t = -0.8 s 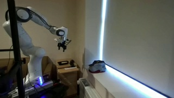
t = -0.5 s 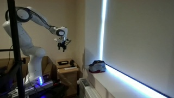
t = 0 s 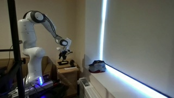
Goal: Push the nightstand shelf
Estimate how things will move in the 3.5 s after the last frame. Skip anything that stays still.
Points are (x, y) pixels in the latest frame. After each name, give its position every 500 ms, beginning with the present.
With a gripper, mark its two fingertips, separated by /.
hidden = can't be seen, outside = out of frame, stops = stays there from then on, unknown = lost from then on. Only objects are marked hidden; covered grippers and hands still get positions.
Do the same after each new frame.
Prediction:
black robot gripper: (59, 59)/(63, 61) (60, 65)/(63, 67) (61, 71)/(64, 72) (61, 76)/(64, 78) (61, 75)/(64, 77) (61, 75)/(64, 76) (61, 72)/(63, 74) (60, 71)/(63, 73)

